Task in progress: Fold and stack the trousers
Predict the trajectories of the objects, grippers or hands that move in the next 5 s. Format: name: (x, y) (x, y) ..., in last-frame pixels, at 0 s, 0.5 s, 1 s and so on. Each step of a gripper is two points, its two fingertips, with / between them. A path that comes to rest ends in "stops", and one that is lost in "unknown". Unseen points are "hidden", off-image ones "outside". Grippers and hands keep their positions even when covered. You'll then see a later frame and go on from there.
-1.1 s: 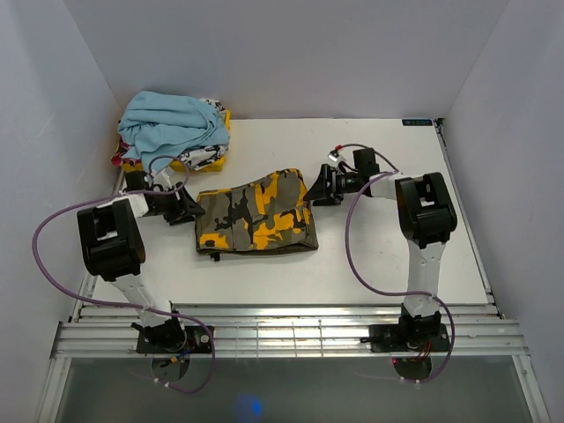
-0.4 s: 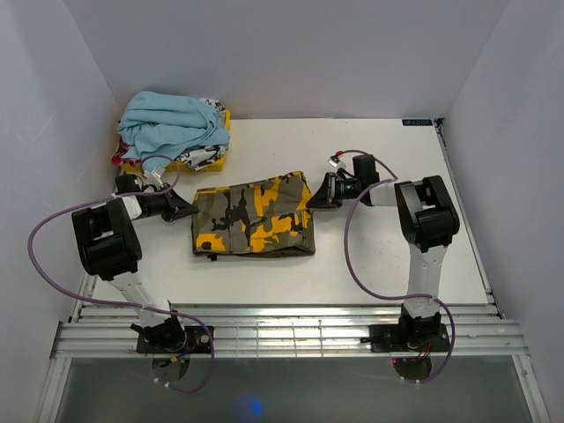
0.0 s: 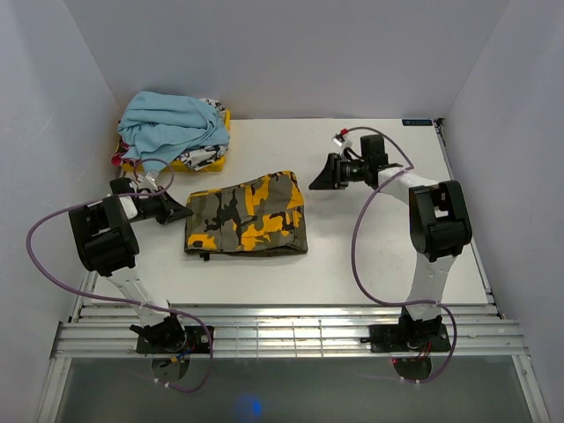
orange camouflage trousers: (248, 218) (248, 218) (248, 216) (250, 214) (267, 206) (298, 207) (313, 196) (365, 166) (381, 157) (397, 149) (399, 148)
robot's left gripper: (191, 212)/(191, 212) (191, 212)/(191, 212) (184, 215)/(193, 208) (188, 242)/(196, 237) (202, 234)/(208, 228) (182, 200)/(201, 195) (166, 198)/(189, 190) (167, 201)/(189, 193) (167, 203)/(190, 196) (166, 206)/(189, 198) (164, 198)/(188, 192)
robot's right gripper: (308, 188)/(312, 188) (268, 192)/(272, 191) (272, 184)/(280, 181) (281, 236)/(287, 232) (308, 219)/(317, 217) (299, 199)/(319, 185) (285, 221)/(306, 211) (353, 174)/(376, 172) (376, 164)/(397, 160) (387, 157)/(409, 153) (390, 156)/(412, 151)

